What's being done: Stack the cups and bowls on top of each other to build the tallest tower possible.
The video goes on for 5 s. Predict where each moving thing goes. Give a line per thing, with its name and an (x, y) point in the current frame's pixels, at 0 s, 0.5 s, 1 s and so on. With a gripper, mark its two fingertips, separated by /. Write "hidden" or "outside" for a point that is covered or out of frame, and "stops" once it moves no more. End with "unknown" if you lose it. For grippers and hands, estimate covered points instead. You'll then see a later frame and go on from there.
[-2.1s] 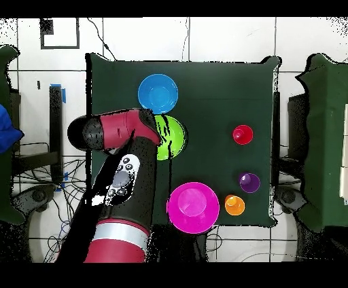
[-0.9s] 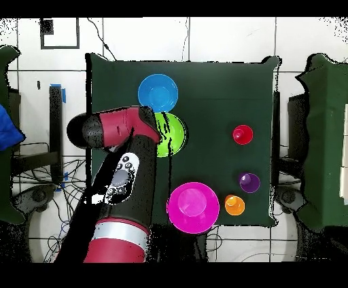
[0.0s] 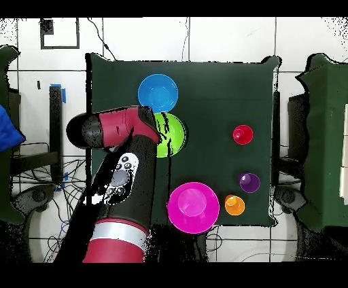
gripper: (143, 132)/(143, 132) (144, 132)/(144, 132) (145, 132)/(145, 132) (145, 132)/(145, 132) (145, 130)/(145, 130) (145, 127)/(145, 127) (144, 126)/(145, 126) (138, 119)/(148, 120) (138, 117)/(148, 119) (140, 118)/(150, 119) (151, 115)/(162, 118)

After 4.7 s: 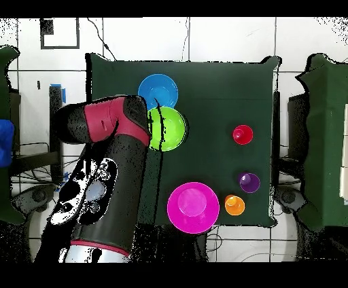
gripper: (142, 118)/(152, 120) (154, 115)/(165, 117) (173, 111)/(184, 115) (207, 111)/(219, 117) (233, 117)/(243, 124) (218, 120)/(229, 125) (208, 118)/(219, 122) (206, 116)/(218, 120) (208, 113)/(220, 116) (217, 111)/(228, 114) (220, 110)/(231, 114)

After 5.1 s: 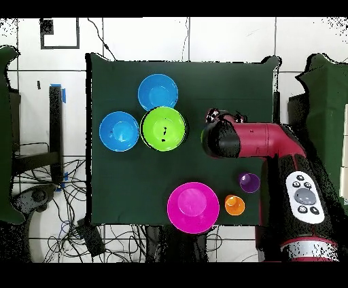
red cup: hidden hidden hidden hidden hidden hidden (242, 135) (242, 138) (244, 142) stops
gripper: (221, 110)/(232, 113) (222, 111)/(233, 114) (219, 117)/(229, 120) (216, 120)/(226, 123) (218, 118)/(228, 121) (227, 117)/(238, 120) (231, 128)/(241, 131) (227, 139)/(237, 142) (235, 142)/(235, 142) (237, 143)/(237, 143) (239, 140)/(239, 140)

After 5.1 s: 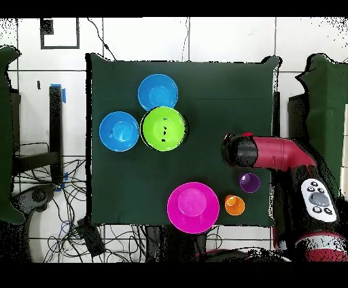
red cup: (247, 142) hidden (226, 157) (217, 146) (210, 131) (199, 125) (185, 124) (174, 122) (169, 118) (168, 119) (167, 125)
gripper: (239, 141)/(239, 141) (230, 148)/(230, 148) (215, 154)/(215, 154) (203, 139)/(203, 139) (198, 122)/(198, 122) (186, 117)/(186, 117) (172, 118)/(172, 118) (160, 116)/(160, 116) (156, 112)/(156, 112) (156, 114)/(156, 114) (156, 121)/(156, 121)

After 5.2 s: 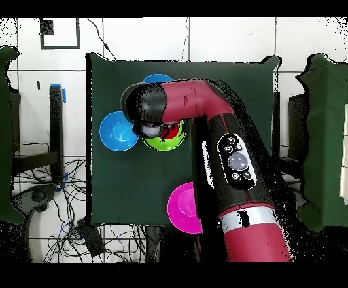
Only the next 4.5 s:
red cup: (167, 128) (172, 134) (174, 139) (167, 142) (160, 142) (160, 137) (163, 139) (165, 141) (166, 141) (167, 146)
gripper: (157, 124)/(157, 124) (163, 131)/(163, 131) (164, 135)/(164, 135) (155, 140)/(155, 140) (150, 139)/(150, 139) (149, 129)/(149, 129) (151, 135)/(151, 135) (155, 136)/(155, 136) (156, 137)/(156, 137) (158, 142)/(158, 142)

